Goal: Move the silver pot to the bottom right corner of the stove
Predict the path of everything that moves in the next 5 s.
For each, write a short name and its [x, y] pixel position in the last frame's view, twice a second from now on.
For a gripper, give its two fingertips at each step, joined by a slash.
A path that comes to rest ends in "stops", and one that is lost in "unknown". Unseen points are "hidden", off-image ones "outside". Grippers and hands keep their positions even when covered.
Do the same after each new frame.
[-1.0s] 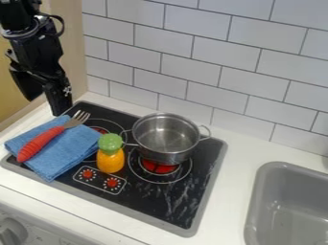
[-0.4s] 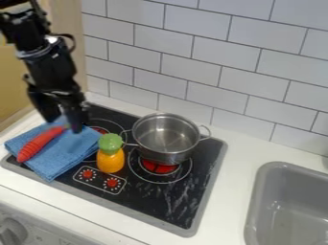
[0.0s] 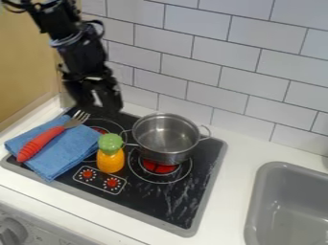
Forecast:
silver pot: [166, 139] [166, 139] [166, 139] [169, 136] [175, 133] [181, 129] [188, 131] [197, 141] [207, 165] [221, 188] [223, 199]
black robot gripper: [86, 106]/[113, 115] [112, 112]/[138, 118] [126, 123]/[151, 131] [132, 129]/[152, 136] [141, 127]/[155, 132] [149, 126]/[157, 129] [157, 129]/[161, 131] [163, 138]/[168, 141] [172, 160]/[177, 163] [184, 180]/[189, 183] [186, 191]/[191, 194]

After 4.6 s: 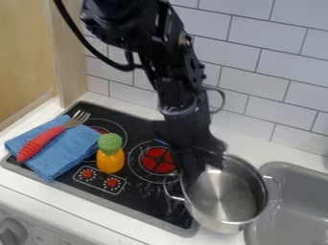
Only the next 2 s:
silver pot: [223, 192] [223, 201] [223, 210] stops
black robot gripper: [187, 184]/[191, 187] [185, 193]/[190, 196] [184, 202]/[190, 205] [173, 180]/[196, 191] [163, 158]/[202, 177]

